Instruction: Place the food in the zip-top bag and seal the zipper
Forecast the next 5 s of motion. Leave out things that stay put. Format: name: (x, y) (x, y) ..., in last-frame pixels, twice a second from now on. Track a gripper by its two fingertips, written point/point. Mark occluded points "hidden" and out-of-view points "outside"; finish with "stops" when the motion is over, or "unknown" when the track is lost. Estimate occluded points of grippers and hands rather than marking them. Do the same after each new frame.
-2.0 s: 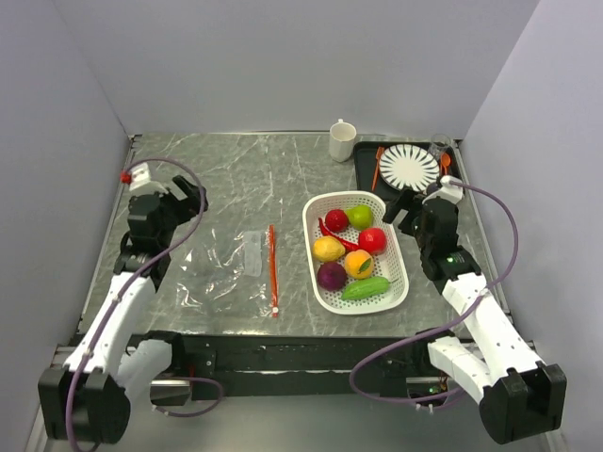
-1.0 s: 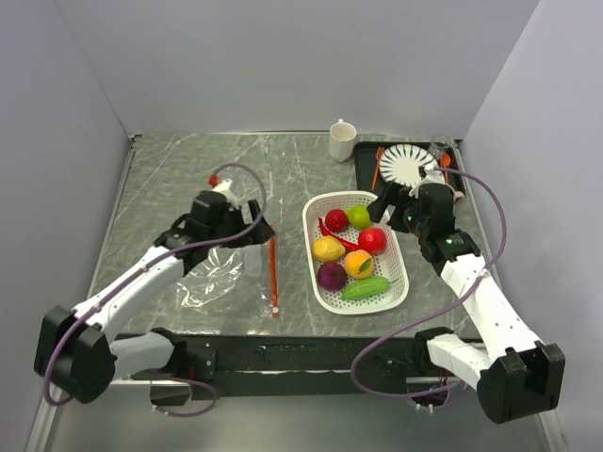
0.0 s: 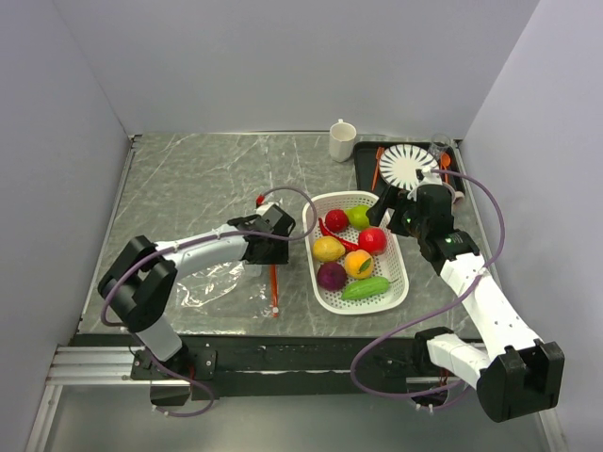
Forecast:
clear zip-top bag with orange zipper: (227, 271) (227, 271) (227, 271) (227, 271) (233, 266) (235, 262) (235, 262) (235, 261) (237, 261) (230, 260) (230, 260)
robot's left gripper: (260, 260)/(281, 260) (264, 266)/(279, 266) (269, 266)/(278, 266) (274, 265)/(274, 265) (274, 250)/(274, 250) (267, 243)/(267, 243) (267, 244)/(267, 244) (266, 242)/(266, 242) (231, 237)/(231, 237) (233, 239)/(233, 239) (248, 241)/(248, 241)
robot's right gripper: (368, 212)/(396, 220) (369, 213)/(396, 221) (369, 214)/(396, 222) (365, 216)/(391, 224) (327, 228)/(340, 232) (287, 243)/(297, 245) (272, 245)/(281, 246) (273, 250)/(273, 250) (278, 249)/(278, 249) (275, 248)/(280, 248) (293, 236)/(303, 237)

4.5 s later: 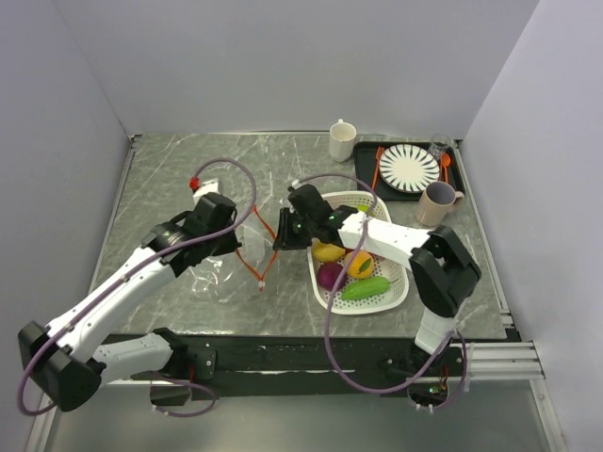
clear zip-top bag with orange zipper: (230, 260) (230, 260) (229, 260) (229, 260) (229, 260) (229, 260) (230, 260) (231, 260) (235, 259) (240, 258) (246, 257)
orange with green leaf: (359, 265) (359, 265) (359, 265) (359, 265) (359, 264) (358, 258) (328, 252) (294, 253) (279, 252) (276, 251) (274, 251)
robot's left gripper: (234, 240)/(234, 240) (248, 241)/(248, 241) (255, 246)/(255, 246) (257, 246)/(257, 246) (258, 246)/(258, 246) (258, 246)/(258, 246) (258, 247)/(258, 247) (260, 248)/(260, 248) (259, 247)/(259, 247) (260, 245)/(260, 245) (260, 240)/(260, 240)
robot's right gripper: (274, 247)/(281, 247) (296, 236)/(307, 237) (343, 234)/(372, 242) (350, 251)/(380, 259) (347, 256)/(373, 262) (348, 252)/(372, 258) (325, 243)/(346, 247) (284, 244)/(302, 246) (266, 246)/(284, 247) (263, 248)/(283, 249) (262, 242)/(284, 242)

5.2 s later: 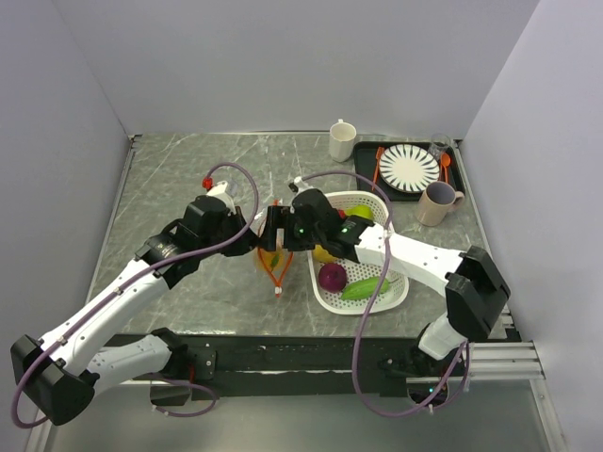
clear zip-top bag with orange zipper: (247, 256) (243, 256) (240, 256) (232, 258) (223, 259) (224, 259) (230, 258) stops
orange with green leaf: (269, 259) (251, 265) (233, 270) (223, 275) (215, 280) (216, 280) (220, 279) stops
purple onion: (333, 277) (333, 277) (333, 277) (333, 277) (333, 277) (333, 277) (333, 277) (333, 277) (331, 277) (330, 273) (324, 260)
robot's left gripper: (260, 240)/(260, 240) (258, 238)/(258, 238) (257, 239)/(257, 239) (228, 219)/(228, 219) (234, 239)/(234, 239) (244, 238)/(244, 238) (252, 240)/(252, 240) stops
robot's right gripper: (259, 243)/(285, 243) (277, 232)/(300, 232) (278, 254)/(291, 255) (262, 251)/(262, 251) (260, 255)/(261, 255) (278, 241)/(300, 241) (318, 258)/(348, 259) (320, 271)/(351, 271) (319, 278)/(347, 277) (321, 275)/(345, 274) (318, 260)/(342, 261)

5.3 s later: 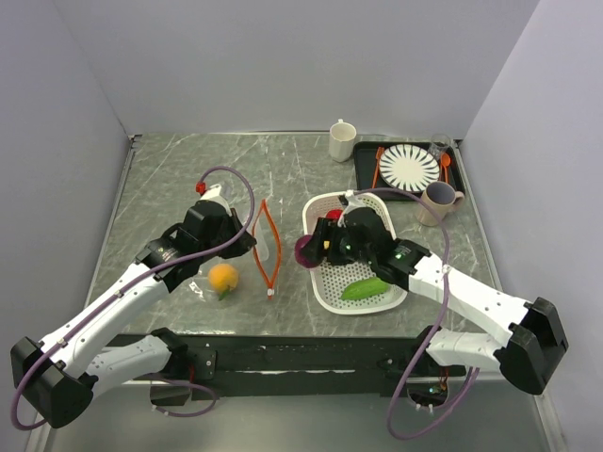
clear zip-top bag with orange zipper: (232, 258) (236, 257) (243, 256) (246, 255) (244, 254) (244, 254) (243, 255) (241, 255) stops
orange with green leaf: (223, 278) (228, 277) (234, 276) (238, 275) (238, 277) (238, 277) (236, 277) (233, 278) stops
purple onion: (310, 251) (279, 247) (271, 253) (257, 258) (226, 255) (223, 255) (222, 256) (219, 257) stops
robot's right gripper: (301, 252)/(322, 253) (265, 253)/(286, 251) (263, 249)/(286, 247) (266, 242)/(293, 240) (305, 229)/(336, 232) (339, 231)/(371, 237) (345, 236)/(376, 242) (353, 236)/(384, 243) (356, 238)/(385, 244) (358, 239)/(381, 244) (352, 240)/(375, 244)

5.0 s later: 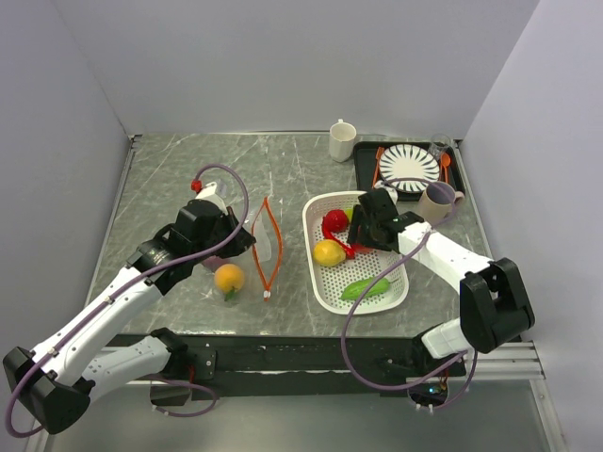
bright red tomato: (367, 239) (365, 240) (362, 239) (360, 233) (313, 236) (286, 247) (274, 242) (250, 262) (240, 258) (231, 255) (233, 255)
robot's right gripper: (352, 240)/(375, 244) (349, 242)/(378, 246) (353, 236)/(375, 240) (350, 231)/(373, 235) (306, 234)/(327, 235) (275, 247)/(296, 245) (264, 242)/(286, 240) (266, 232)/(295, 230) (314, 219)/(345, 225) (314, 248)/(344, 246) (316, 257)/(345, 253)

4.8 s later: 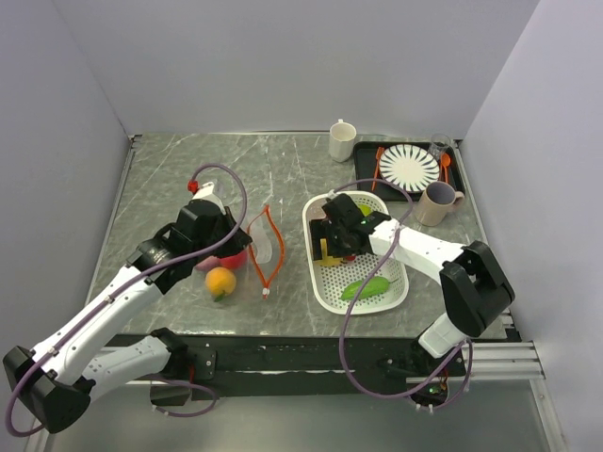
yellow lemon: (327, 252) (327, 251) (328, 251) (331, 239) (291, 243) (276, 242) (263, 258) (261, 260) stops
robot's right gripper: (316, 256)/(345, 253) (313, 253)/(341, 248) (315, 254)/(339, 250) (317, 236)/(341, 234) (279, 242)/(299, 239) (261, 248)/(282, 244) (254, 241)/(279, 236) (311, 215)/(341, 217) (328, 252)/(355, 248) (327, 255)/(351, 250) (328, 257)/(341, 255)

